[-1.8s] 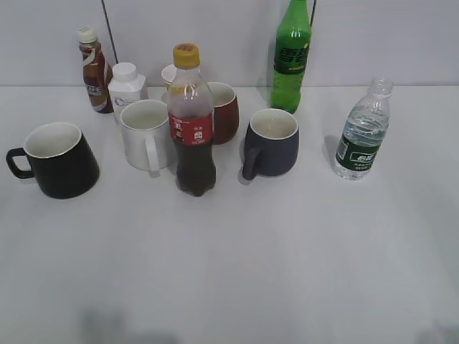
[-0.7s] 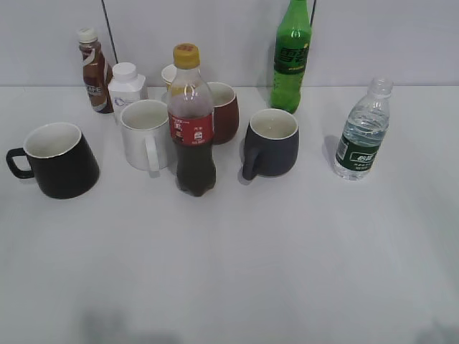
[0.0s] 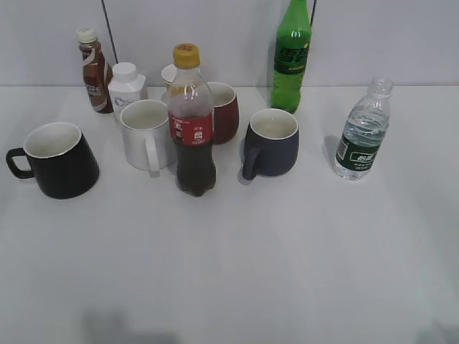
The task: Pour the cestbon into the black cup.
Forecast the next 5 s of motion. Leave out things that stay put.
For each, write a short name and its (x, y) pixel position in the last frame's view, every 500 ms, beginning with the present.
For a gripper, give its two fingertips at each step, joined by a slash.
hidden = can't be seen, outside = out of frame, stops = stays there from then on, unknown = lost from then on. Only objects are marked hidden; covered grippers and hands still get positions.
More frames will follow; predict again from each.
black mug with white interior: (59, 160) (59, 160) (59, 160) (62, 158) (64, 156) (68, 154) (74, 152) (79, 150) (72, 144) (49, 136) (32, 129)
robot's left gripper: outside outside outside/(3, 196) outside/(18, 169) (10, 163)/(32, 163) (10, 155)/(29, 156) (21, 136)/(39, 138) (45, 133)/(58, 137) (54, 128)/(56, 129) outside/(3, 105) outside
robot's right gripper: outside outside outside outside outside outside outside outside outside outside (419, 106)/outside

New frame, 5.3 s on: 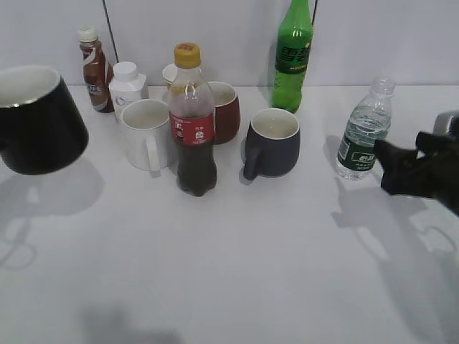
black mug with white interior: (37, 120) (36, 123) (35, 125) (73, 148) (136, 181) (182, 194) (217, 195) (231, 186) (248, 191) (251, 191) (245, 176)
clear Cestbon water bottle with green label: (364, 132) (364, 128) (365, 125) (368, 106) (344, 100) (324, 103) (322, 100) (324, 95) (330, 91) (328, 88) (305, 87)
robot's left gripper: outside outside outside (22, 110)/(26, 111) (110, 141)/(113, 143) (165, 155)/(168, 157) (190, 148)/(193, 151) (199, 137)/(202, 139) (219, 144)/(221, 146) (219, 144)/(221, 146) (211, 126)/(214, 128)
robot's right gripper: (379, 151)/(417, 145) (359, 149)/(396, 143) (346, 125)/(375, 121) (354, 105)/(387, 98) (316, 108)/(348, 77) (292, 143)/(312, 102) (314, 125)/(321, 77) (320, 118)/(321, 70) (326, 108)/(320, 60) (327, 105)/(319, 57) (290, 107)/(309, 60)

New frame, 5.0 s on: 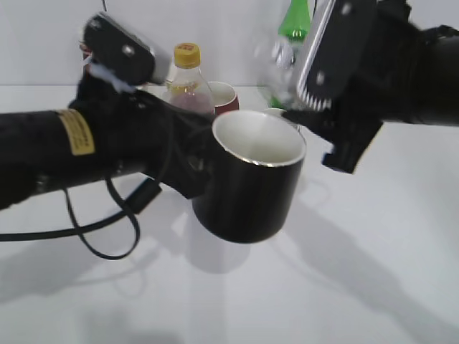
black mug with white interior: (245, 176) (156, 141) (73, 107) (49, 105) (56, 144) (73, 158) (82, 160) stops
clear Cestbon water bottle with green label: (305, 87) (344, 82) (392, 90) (388, 100) (374, 117) (370, 128) (371, 143) (363, 149) (361, 150) stops
robot's left gripper: (211, 126)/(214, 128) (111, 91)/(114, 93) outside outside (17, 138)/(20, 138) (33, 146)/(36, 147) (36, 159)/(46, 160) (23, 167)/(35, 168) (3, 137)/(17, 139) outside outside
robot's right gripper: (290, 107)/(309, 60) (316, 104)/(353, 77) (377, 89)/(418, 77) (365, 103)/(403, 98) (350, 113)/(385, 108) (347, 128)/(381, 124) (350, 139)/(383, 136) (340, 149)/(372, 145) (338, 137)/(377, 132) (372, 60)/(420, 53) outside

